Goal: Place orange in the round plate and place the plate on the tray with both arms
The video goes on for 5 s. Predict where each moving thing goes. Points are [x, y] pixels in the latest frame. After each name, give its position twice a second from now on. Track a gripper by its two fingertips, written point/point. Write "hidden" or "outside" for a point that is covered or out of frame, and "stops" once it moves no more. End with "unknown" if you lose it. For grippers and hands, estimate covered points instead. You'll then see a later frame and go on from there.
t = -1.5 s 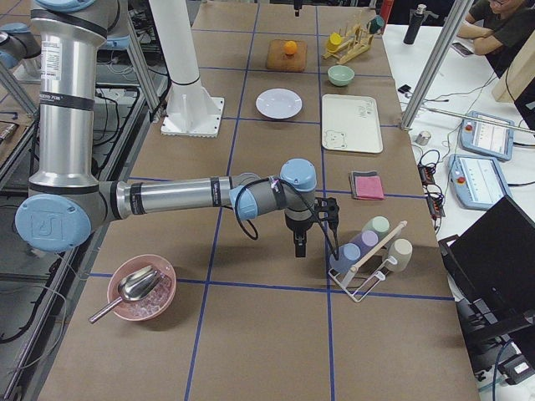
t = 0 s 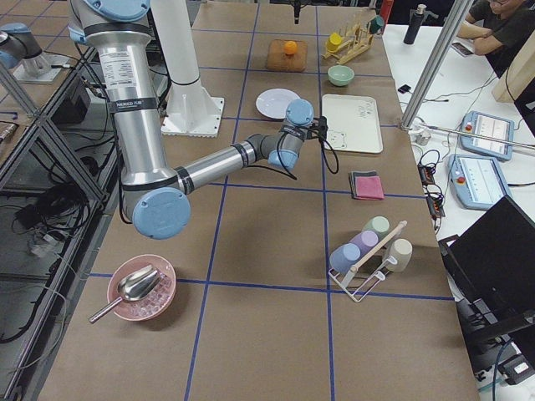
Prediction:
orange: [290, 48] [290, 48] [290, 48] [290, 48] [290, 48] [290, 48] [289, 52] [287, 64] [285, 76] [278, 84] [277, 93]
robot's left gripper: [297, 18]/[296, 25] [293, 29]/[294, 36] [291, 39]/[291, 47] [292, 42]/[292, 50] [292, 45]/[293, 53] [292, 47]/[292, 54] [294, 48]/[295, 54] [297, 60]/[300, 65] [286, 76]/[290, 82] [276, 86]/[278, 93] [277, 91]/[279, 98]
robot's right gripper: [294, 131]/[294, 152] [288, 113]/[285, 135] [284, 109]/[281, 130] [281, 108]/[279, 129] [281, 107]/[279, 128] [280, 107]/[278, 128] [280, 100]/[278, 121] [282, 95]/[280, 115] [283, 99]/[281, 119] [279, 102]/[277, 121] [277, 102]/[274, 121]

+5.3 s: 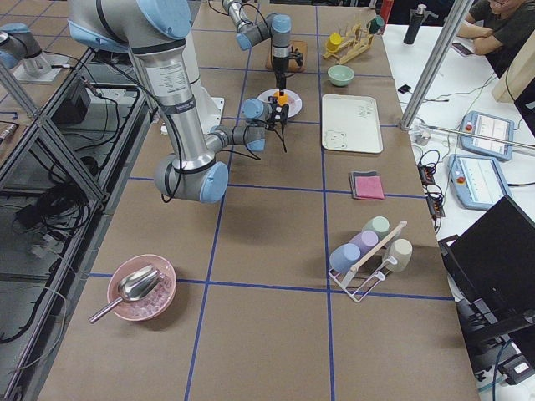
orange: [281, 99] [280, 97] [280, 95] [281, 92] [286, 88] [311, 91] [340, 97] [355, 102] [353, 107] [352, 112] [351, 115]
round white plate: [279, 104] [280, 102] [280, 100] [281, 97] [284, 92] [308, 95] [336, 100] [351, 106] [350, 112] [349, 117] [349, 121]
robot's left gripper: [278, 89]/[281, 97] [282, 86]/[285, 94] [284, 84]/[287, 92] [287, 82]/[290, 90] [293, 70]/[295, 77] [302, 48]/[301, 54] [304, 39]/[301, 47] stops
robot's right gripper: [277, 105]/[275, 123] [278, 103]/[276, 121] [279, 103]/[277, 117] [280, 101]/[280, 104] [284, 95]/[283, 96] [299, 90]/[298, 91] [331, 93]/[331, 94] [341, 109]/[340, 110] [341, 114]/[340, 115] [339, 113]/[334, 122] [326, 120]/[326, 136]

